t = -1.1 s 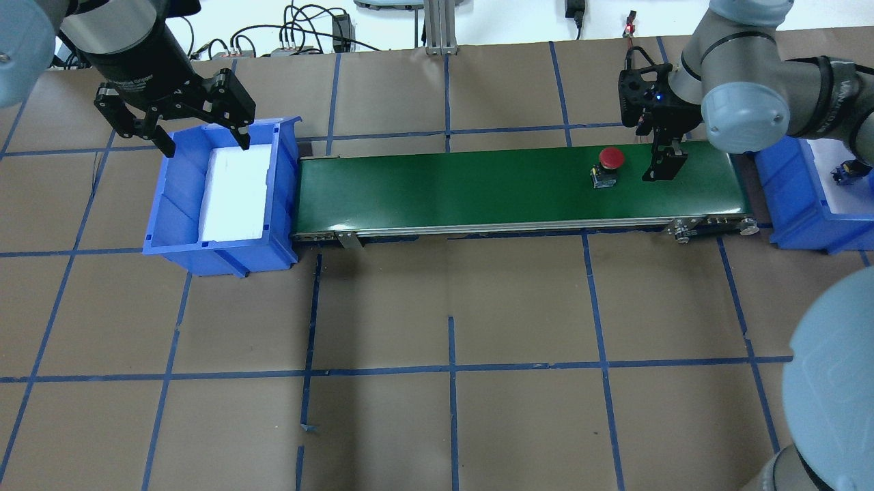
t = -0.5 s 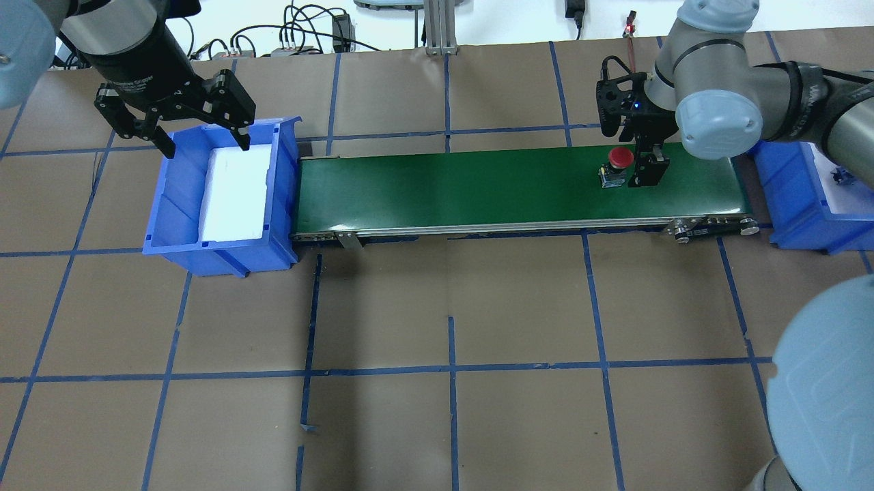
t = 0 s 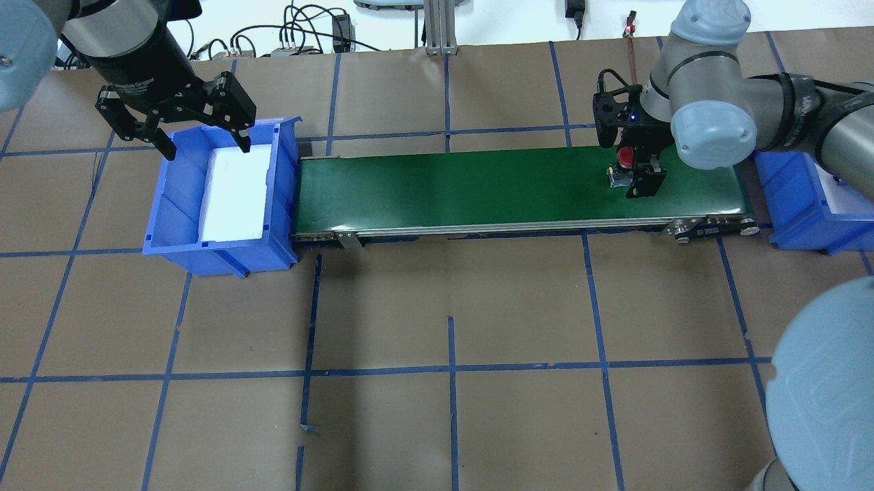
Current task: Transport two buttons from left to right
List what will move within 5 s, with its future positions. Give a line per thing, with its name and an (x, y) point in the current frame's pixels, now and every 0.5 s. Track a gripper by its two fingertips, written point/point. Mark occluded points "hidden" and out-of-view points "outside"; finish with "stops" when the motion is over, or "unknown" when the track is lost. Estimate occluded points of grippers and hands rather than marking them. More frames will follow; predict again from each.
red push button: (623, 168) (630, 162) (656, 135) (760, 106) (846, 121) (834, 146) (825, 153) stops
robot's right gripper: (632, 194)/(623, 153) (635, 186)/(630, 163) (650, 155)/(647, 137) (764, 107)/(762, 88) (858, 137)/(855, 118) (829, 162)/(825, 145) (818, 175)/(812, 148) (839, 154)/(828, 111) (849, 102)/(839, 48) (728, 89)/(743, 35) (619, 93)/(669, 55)

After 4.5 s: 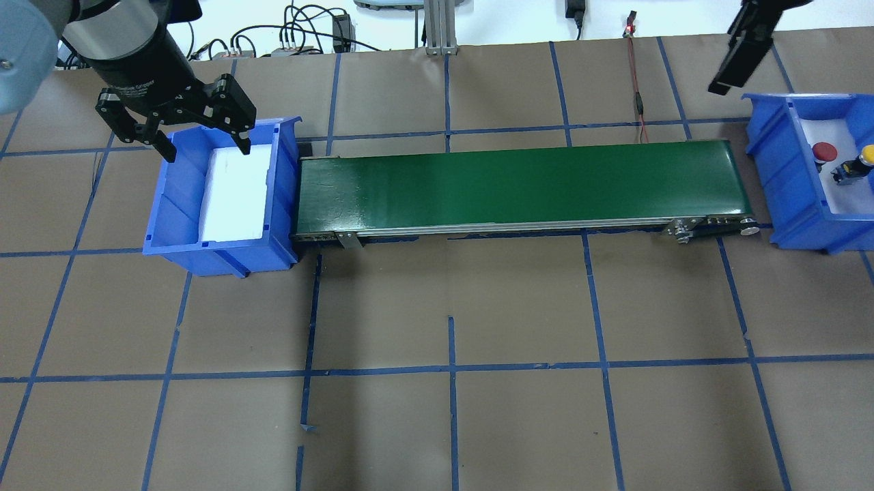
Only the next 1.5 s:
robot's right gripper: (719, 89)/(736, 35) (613, 94)/(666, 58) (569, 114)/(639, 105) (576, 127)/(649, 122)

